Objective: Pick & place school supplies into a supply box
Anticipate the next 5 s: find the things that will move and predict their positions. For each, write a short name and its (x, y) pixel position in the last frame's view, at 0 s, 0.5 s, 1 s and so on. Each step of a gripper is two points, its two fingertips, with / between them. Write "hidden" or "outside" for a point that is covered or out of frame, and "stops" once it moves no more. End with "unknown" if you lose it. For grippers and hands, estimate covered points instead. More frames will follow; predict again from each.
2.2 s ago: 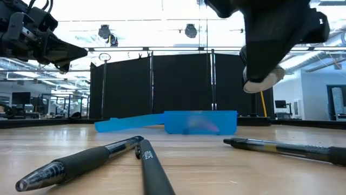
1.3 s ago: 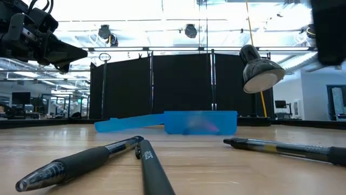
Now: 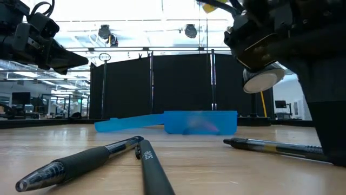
black gel pen: (306, 152) (328, 151) (336, 147) (318, 121) (293, 89) (258, 60) (197, 57) (210, 99) hidden hidden hidden
robot's right gripper: outside outside outside outside outside (240, 48)/(241, 51) (190, 57)/(192, 59) (206, 107)/(208, 107) (206, 120)/(207, 121) (201, 129)/(207, 132) (195, 108)/(205, 115)

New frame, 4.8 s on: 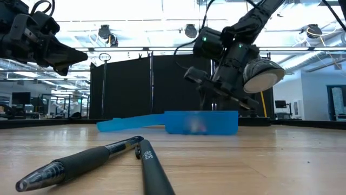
robot's left gripper: (88, 57)/(87, 56) (87, 60)/(86, 59) (87, 66)/(85, 65) (90, 67)/(89, 67) (83, 48)/(81, 48) (87, 43)/(86, 42) (103, 15)/(104, 14) outside (112, 31)/(116, 29) (106, 103)/(139, 94) (90, 121)/(130, 115)
robot's right gripper: (198, 120)/(208, 126) (192, 79)/(199, 87) (218, 29)/(218, 29) (242, 41)/(242, 41) (271, 32)/(271, 32) (293, 34)/(293, 34) (299, 31)/(299, 31) (288, 36)/(288, 36) (287, 24)/(287, 24) (287, 21)/(287, 21) (287, 20)/(287, 20)

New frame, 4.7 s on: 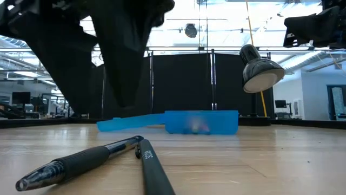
black gel pen: (81, 162) (77, 162) (74, 161) (75, 155) (122, 44) (192, 29) (202, 75) (193, 106) hidden hidden hidden
matte black pen with white lettering: (154, 173) (154, 173) (154, 173) (145, 173) stops
robot's left gripper: (90, 113)/(129, 105) (76, 160)/(117, 164) outside outside (126, 54)/(130, 53) (182, 24)/(185, 22) (206, 75)/(208, 74) (189, 112)/(192, 111) (188, 118)/(190, 117) (192, 125)/(201, 121) (189, 88)/(200, 80)
robot's right gripper: (287, 20)/(287, 20) (287, 21)/(287, 21) (281, 24)/(281, 24) (281, 24)/(281, 24) (281, 24)/(281, 24) (281, 25)/(281, 25) (281, 29)/(281, 29) (281, 30)/(281, 30) (281, 25)/(281, 25) stops

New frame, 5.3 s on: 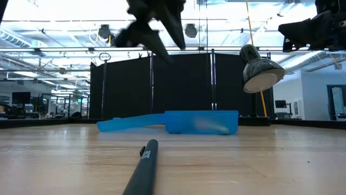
matte black pen with white lettering: (144, 173) (144, 173) (144, 173) (144, 173) (142, 173) (131, 174) (93, 176) (72, 168) (96, 148) (172, 79) (188, 93)
robot's left gripper: (173, 61)/(186, 49) (149, 85)/(176, 64) (152, 156)/(193, 140) (114, 118)/(153, 103) (155, 100)/(194, 86) (105, 182)/(143, 180) outside outside (130, 155)/(133, 156) (187, 77)/(189, 76) (191, 95)/(193, 94)
robot's right gripper: (280, 27)/(280, 27) (280, 29)/(280, 29) (279, 31)/(279, 31) (276, 34)/(276, 34) (276, 34)/(276, 34) (276, 35)/(276, 35) (276, 34)/(276, 34) (276, 36)/(276, 36) (276, 36)/(276, 36) (276, 38)/(276, 38) (276, 39)/(276, 39)

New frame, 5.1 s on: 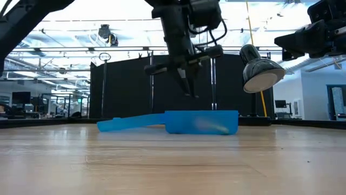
robot's left gripper: (191, 96)/(192, 96) (178, 113)/(180, 113) (183, 119)/(189, 118) (183, 85)/(192, 82) (171, 42)/(171, 41) (220, 125)/(220, 125) (225, 127)/(225, 127) (227, 124)/(227, 124) (210, 17)/(210, 17) (192, 55)/(192, 55) (203, 89)/(205, 91)
robot's right gripper: (276, 40)/(276, 40) (276, 41)/(276, 41) (276, 39)/(276, 39) (276, 39)/(276, 39) (275, 47)/(275, 47) (273, 48)/(273, 48) (273, 48)/(273, 48) (274, 50)/(274, 50) (275, 52)/(275, 52) (277, 50)/(277, 50) (276, 48)/(276, 48)

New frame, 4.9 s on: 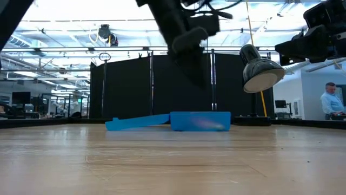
robot's left gripper: (202, 84)/(203, 85) (202, 107)/(204, 110) (200, 115)/(201, 116) (201, 129)/(202, 130) (207, 133)/(207, 133) (216, 135)/(217, 135) (216, 132)/(220, 133) (224, 67)/(231, 63) outside outside outside
robot's right gripper: (276, 47)/(276, 47) (276, 49)/(276, 49) (276, 49)/(276, 49) (276, 48)/(276, 48) (276, 48)/(276, 48) (276, 48)/(276, 48) (276, 48)/(276, 48) (276, 48)/(276, 48) (276, 51)/(276, 51) (277, 46)/(277, 46) (278, 32)/(278, 32)

